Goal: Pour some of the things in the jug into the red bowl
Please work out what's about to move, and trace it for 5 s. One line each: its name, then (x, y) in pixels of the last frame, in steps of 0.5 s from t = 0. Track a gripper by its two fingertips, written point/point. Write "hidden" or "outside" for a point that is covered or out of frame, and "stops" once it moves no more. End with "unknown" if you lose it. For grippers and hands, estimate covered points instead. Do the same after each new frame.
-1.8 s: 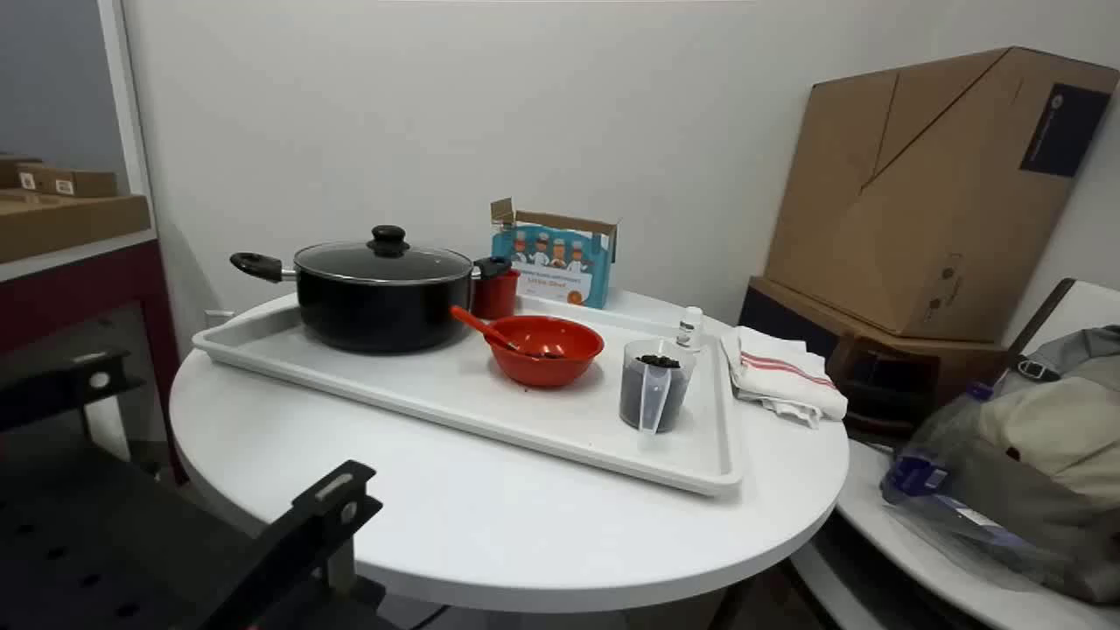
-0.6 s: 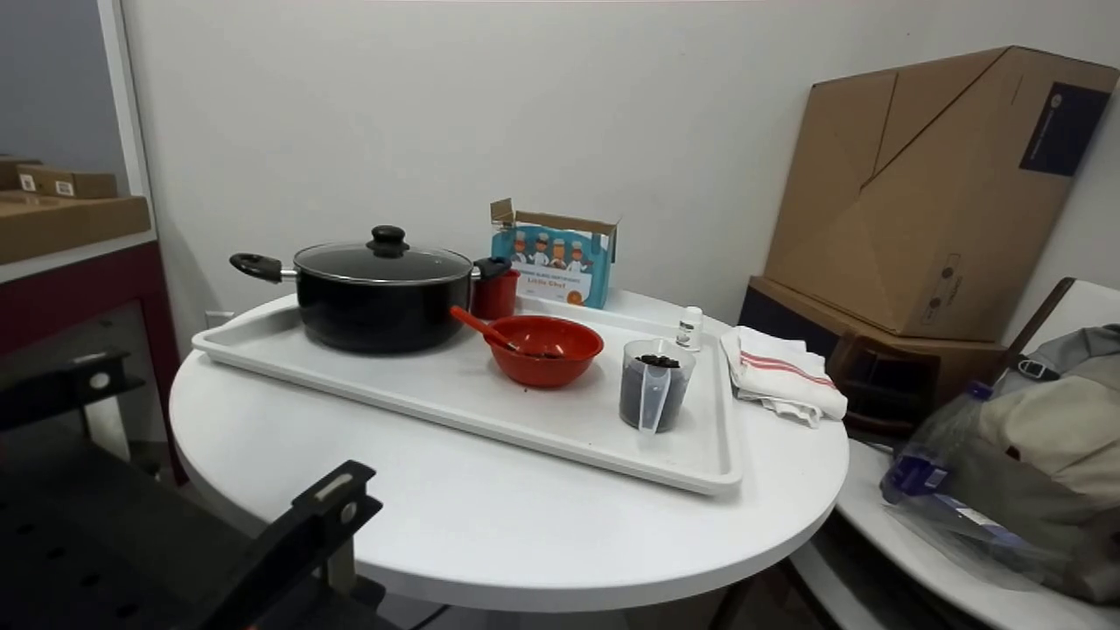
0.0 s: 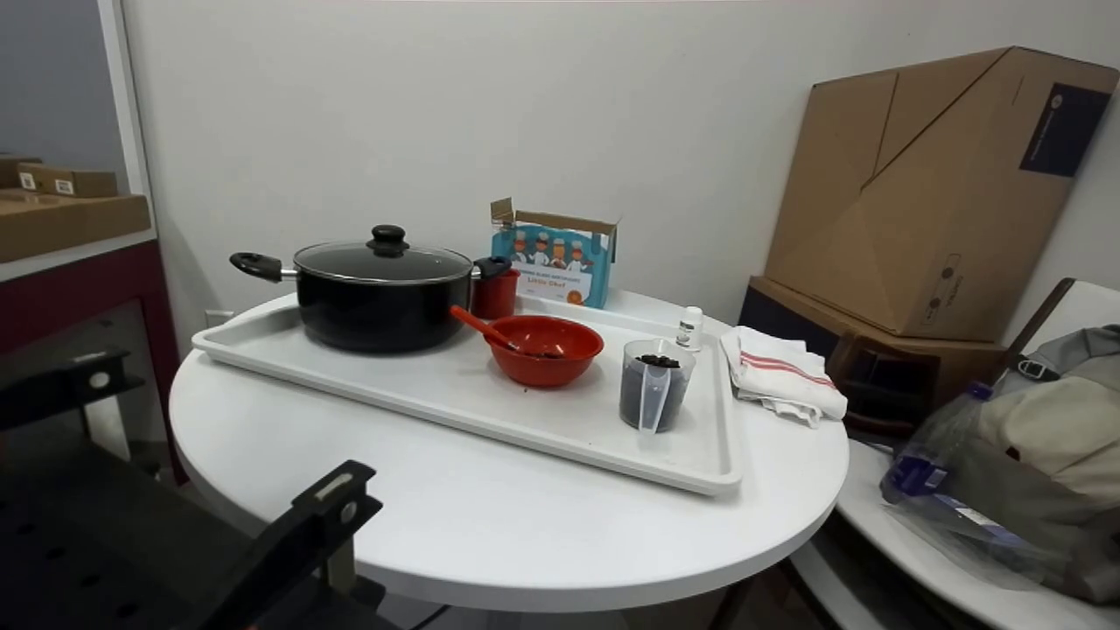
clear plastic jug with dark beans: (656, 385) (656, 385) (656, 385) (656, 385) (656, 385) (656, 385) (656, 385) (656, 385) (653, 384) (644, 372) (644, 329)
gripper: outside (660, 13)/(535, 26) (809, 116)/(670, 126) (761, 229)/(653, 231) (722, 273)/(630, 273) (725, 328)/(635, 325) (713, 368)/(628, 362) (695, 402)/(624, 394) (667, 404)/(644, 401) (658, 391)/(636, 388) (664, 347)/(643, 344)

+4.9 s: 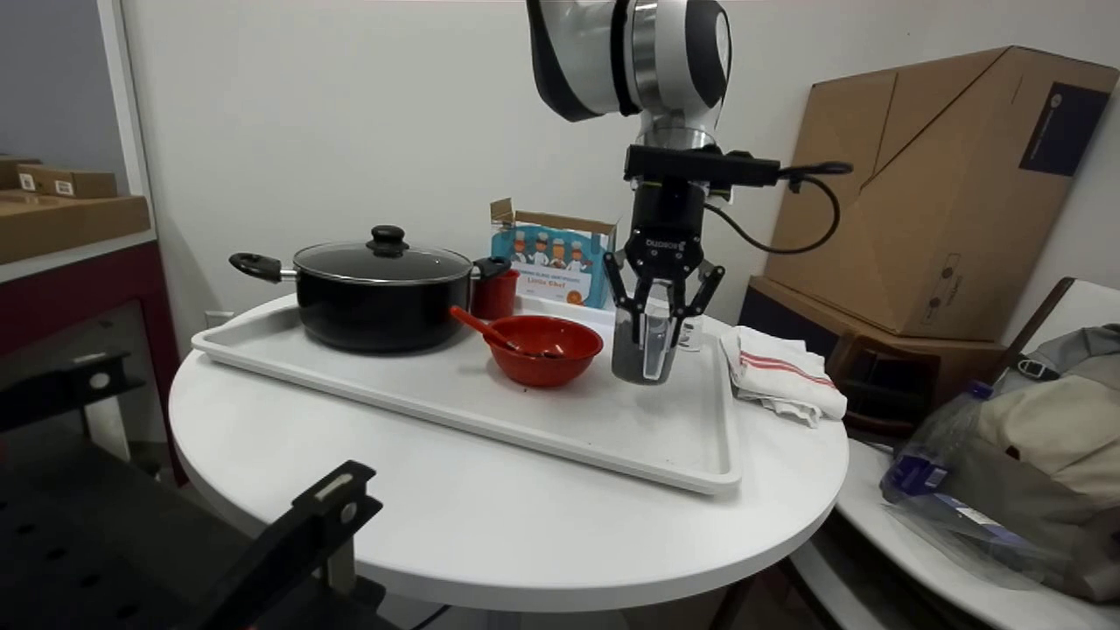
clear plastic jug with dark beans: (646, 338) (633, 276) (616, 274) (602, 277) (625, 276) (611, 277) (602, 285) (601, 278) (604, 261) (609, 238) (618, 219)
gripper: (663, 356)/(641, 353) (665, 276)/(645, 275) (635, 244)/(619, 244) (641, 259)/(628, 259) (663, 246)/(654, 248) (641, 244)/(635, 246) (632, 253)/(628, 254) (624, 242)/(623, 244) (623, 223)/(623, 226) (627, 198)/(628, 200) (631, 178)/(634, 179)

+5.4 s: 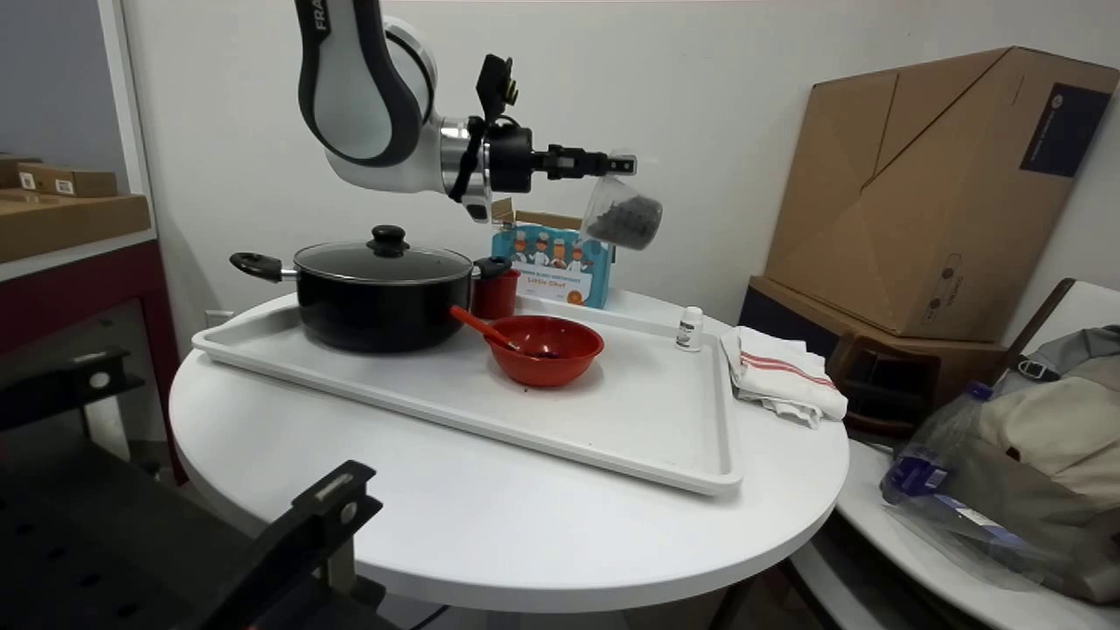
clear plastic jug with dark beans: (621, 208) (625, 199) (628, 193) (635, 191) (651, 201) (645, 230) (655, 250) (686, 268) (691, 288) (696, 308) (686, 326)
gripper: (632, 168)/(635, 168) (631, 156)/(635, 155) (631, 148)/(636, 147) (641, 148)/(645, 146) (668, 156)/(668, 156) (673, 191)/(667, 194) (689, 216)/(676, 218) (731, 247)/(711, 248) (696, 267)/(673, 265) (700, 317)/(679, 315) (692, 355)/(675, 352)

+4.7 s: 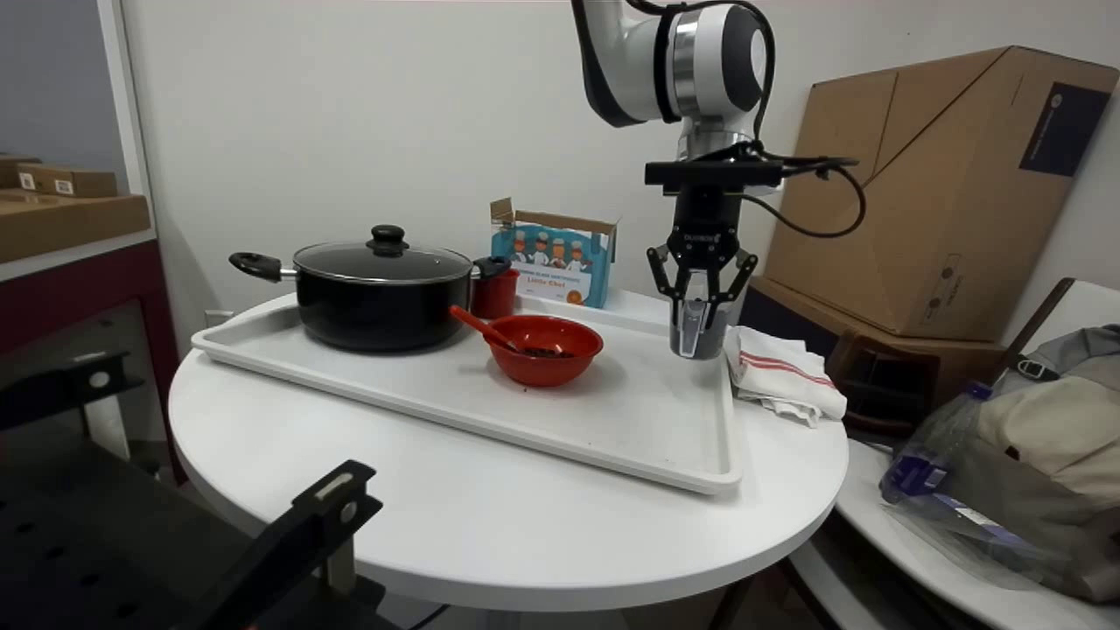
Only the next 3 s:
clear plastic jug with dark beans: (698, 315) (680, 331) (660, 340) (649, 347) (646, 355) stops
gripper: (701, 334)/(682, 332) (682, 357)/(665, 354) (646, 350)/(631, 346) (634, 363)/(619, 356) (636, 369)/(607, 355) (644, 343)/(587, 317) (586, 253)/(530, 231)

